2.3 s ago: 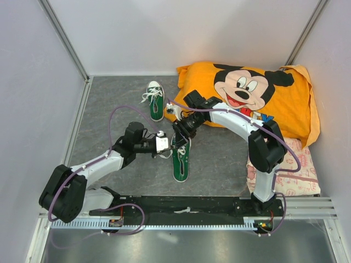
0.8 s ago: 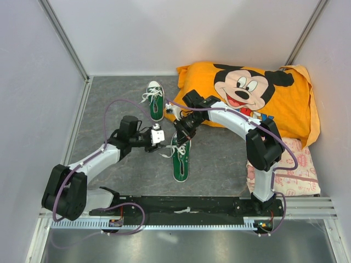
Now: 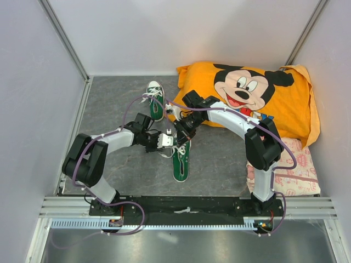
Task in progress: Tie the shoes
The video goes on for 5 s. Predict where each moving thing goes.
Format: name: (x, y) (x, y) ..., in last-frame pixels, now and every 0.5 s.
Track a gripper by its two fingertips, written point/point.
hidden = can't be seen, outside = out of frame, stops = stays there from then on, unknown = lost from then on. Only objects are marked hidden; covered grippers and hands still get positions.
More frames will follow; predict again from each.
robot's left gripper: (163, 148)/(163, 150) (157, 146)/(157, 146) (163, 167)/(163, 167) (199, 158)/(199, 158) (198, 155)/(199, 165) (173, 160)/(173, 163) (163, 158)/(163, 169) (158, 171)/(158, 171) (181, 165)/(181, 165) (204, 158)/(200, 172) (170, 162)/(169, 171)

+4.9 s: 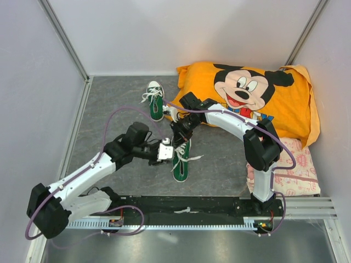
robot's left gripper: (173, 156)/(173, 162) (169, 163)/(168, 174) (172, 163)/(171, 175) (172, 167)/(172, 168) (162, 164)/(162, 164) (159, 160)/(159, 169) (158, 156)/(160, 166) (159, 149)/(163, 159) (160, 148)/(165, 157) (160, 146)/(165, 153) (161, 146)/(166, 153)
robot's right gripper: (175, 147)/(175, 147) (174, 147)/(174, 147) (175, 147)/(175, 147) (175, 146)/(175, 146) (174, 146)/(174, 146) (173, 145)/(173, 145) (165, 148)/(168, 144) (186, 142)/(189, 135) (190, 158)/(191, 154) (184, 162)/(184, 155) (185, 159)/(185, 156)

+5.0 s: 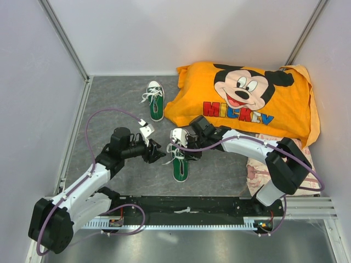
robot's left gripper: (161, 146)/(166, 153) (161, 147)/(166, 153) (162, 150)/(166, 159) (169, 151)/(173, 160) (170, 146)/(178, 156) (176, 153)/(177, 154) (176, 156)/(179, 158) (179, 154)/(179, 154) (176, 155)/(176, 155) (174, 155)/(174, 155) (168, 156)/(168, 156)
robot's right gripper: (185, 159)/(185, 156) (185, 157)/(185, 157) (181, 155)/(181, 155) (178, 153)/(178, 153) stops

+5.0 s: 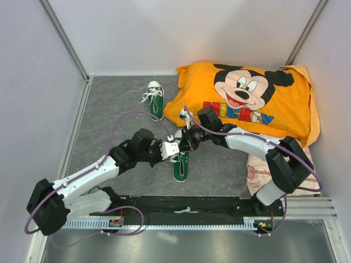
robot's left gripper: (168, 156)/(168, 156) (169, 158)/(171, 166) (170, 155)/(170, 155) (169, 147)/(172, 157) (174, 150)/(174, 152) (176, 149)/(176, 149) (176, 150)/(176, 150) (177, 149)/(177, 149) (170, 140)/(173, 157) (175, 144)/(177, 159) (178, 144)/(179, 155)

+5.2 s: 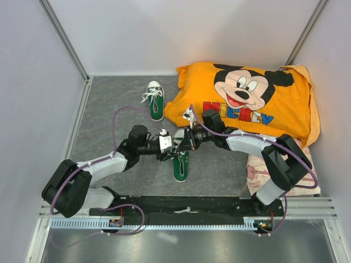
robot's right gripper: (177, 150)/(177, 150) (177, 148)/(177, 148) (177, 147)/(177, 147) (180, 150)/(183, 147) (184, 150)/(185, 143) (181, 152)/(181, 147) (180, 150)/(180, 150) (179, 149)/(179, 149) (179, 148)/(179, 148) (180, 150)/(181, 147) (184, 147)/(185, 145)

